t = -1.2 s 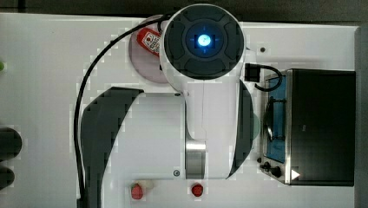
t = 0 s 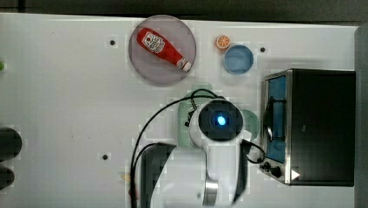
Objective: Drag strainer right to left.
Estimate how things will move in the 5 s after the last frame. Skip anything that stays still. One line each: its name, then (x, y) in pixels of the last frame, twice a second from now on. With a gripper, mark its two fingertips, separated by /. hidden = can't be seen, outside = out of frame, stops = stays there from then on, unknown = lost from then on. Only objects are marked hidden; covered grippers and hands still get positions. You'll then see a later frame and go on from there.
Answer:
green oval strainer: (202, 125) (202, 125) (194, 126) (184, 127) (175, 125) (148, 128) (123, 130) (106, 128) (87, 128) (81, 125) (81, 124)
gripper: (207, 154)/(195, 126) (196, 149)/(188, 125) (182, 130)/(179, 107) (172, 138)/(168, 116) (161, 133)/(159, 110) (135, 140)/(133, 117) (112, 140)/(111, 117) (93, 137)/(92, 113) (76, 138)/(76, 115) (64, 133)/(66, 110) (64, 139)/(62, 116)

